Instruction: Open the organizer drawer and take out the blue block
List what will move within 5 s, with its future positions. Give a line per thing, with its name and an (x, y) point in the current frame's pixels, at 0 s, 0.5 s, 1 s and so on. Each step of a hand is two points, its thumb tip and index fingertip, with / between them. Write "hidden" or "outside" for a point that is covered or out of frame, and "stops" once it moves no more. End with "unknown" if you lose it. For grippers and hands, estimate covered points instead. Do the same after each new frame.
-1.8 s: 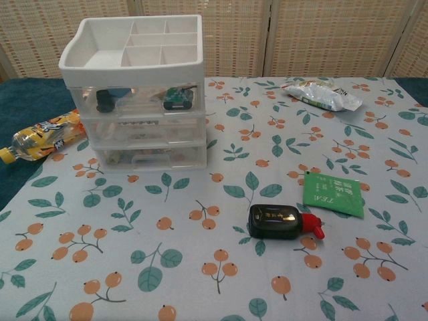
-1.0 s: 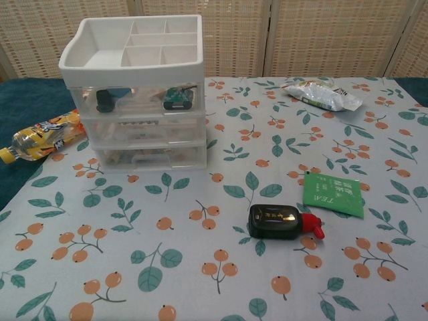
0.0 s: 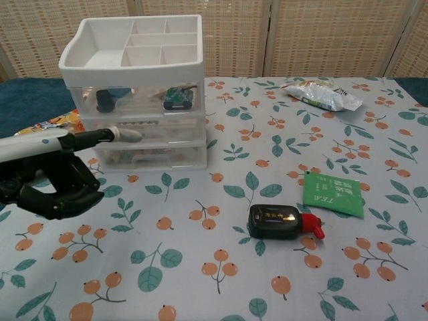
five-fingered robot hand: (102, 195)/(140, 137) (138, 166)/(160, 124) (156, 142)/(165, 116) (154, 134)/(158, 113) (149, 127)/(154, 112) (149, 114)/(156, 105) (151, 111)/(160, 103) (152, 110)/(162, 102) (148, 113)/(161, 105) (143, 119)/(159, 110) (136, 127)/(154, 118)

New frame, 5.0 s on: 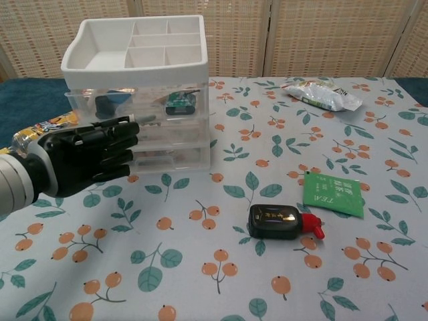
blue and white block: (118, 100) (118, 100) (118, 100) (118, 100) (118, 101) (117, 103) (115, 108) (112, 115) (108, 122) (105, 125) (104, 126)
clear plastic drawer: (139, 103) (139, 103) (139, 103) (139, 103) (139, 103) (140, 105) (138, 110) (136, 116) (133, 122) (132, 126) (131, 126)
green toy tank: (181, 103) (181, 103) (181, 103) (181, 103) (181, 104) (182, 106) (181, 114) (181, 123) (179, 132) (178, 137) (178, 137)
short wooden pencil: (174, 95) (174, 95) (174, 95) (174, 95) (175, 95) (176, 97) (175, 104) (174, 112) (173, 120) (171, 124) (171, 124)
small black cylinder: (104, 108) (104, 108) (104, 108) (104, 108) (105, 108) (105, 111) (101, 119) (97, 127) (93, 135) (90, 140) (90, 140)
five-fingered robot hand: (136, 127)/(154, 118) (105, 118)/(129, 90) (95, 120)/(119, 88) (96, 121)/(118, 90) (102, 123)/(123, 93) (107, 124)/(127, 97) (103, 128)/(125, 108) (98, 135)/(121, 117) (91, 144)/(116, 126) (88, 146)/(117, 120) (80, 122)/(115, 91)

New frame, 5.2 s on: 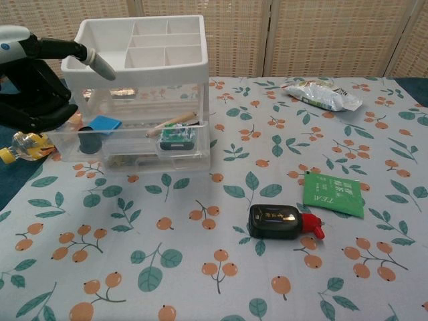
blue and white block: (104, 126) (104, 126) (104, 126) (104, 126) (104, 126) (104, 126) (105, 128) (117, 127) (124, 126) stops
five-fingered robot hand: (76, 108)/(112, 77) (88, 91)/(138, 84) (102, 90)/(162, 98) (113, 96)/(169, 111) (90, 97)/(128, 124) (67, 96)/(97, 125) (63, 103)/(88, 131) (73, 101)/(96, 128) (80, 94)/(106, 121) (82, 101)/(106, 128) (91, 102)/(112, 130)

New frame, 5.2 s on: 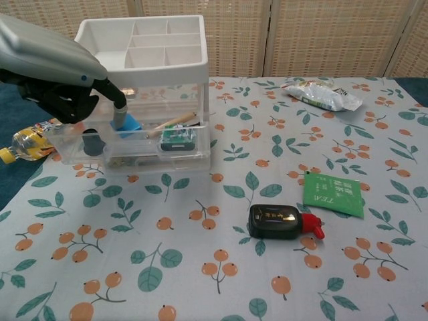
blue and white block: (126, 126) (126, 127) (121, 128) (128, 131) (135, 132) stops
five-fingered robot hand: (96, 98)/(117, 128) (103, 94)/(130, 121) (89, 105)/(109, 132) (98, 100)/(116, 127) (100, 86)/(128, 100) (107, 91)/(143, 79) (116, 102)/(154, 85) (115, 117)/(154, 103) (112, 130)/(157, 116) (114, 135)/(162, 122) (115, 139)/(158, 130)

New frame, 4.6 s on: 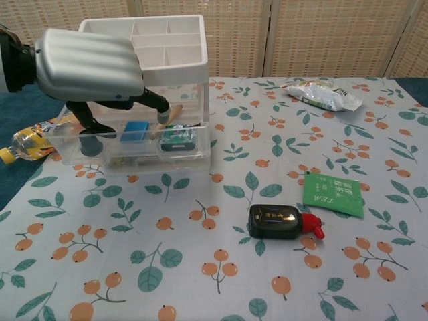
blue and white block: (135, 132) (134, 134) (130, 140) (129, 134) (125, 124) (102, 99) (47, 98) (5, 127) (4, 177) (34, 213) (35, 231)
short wooden pencil: (167, 122) (166, 123) (159, 126) (157, 126) stops
five-fingered robot hand: (114, 135)/(163, 122) (115, 140)/(157, 132) (116, 143)/(148, 134) (115, 137)/(146, 127) (111, 128)/(140, 116) (88, 106)/(116, 88) (31, 107)/(60, 86) (0, 136)/(15, 115) (0, 187)/(15, 165) (20, 223)/(47, 201) (3, 159)/(37, 156)

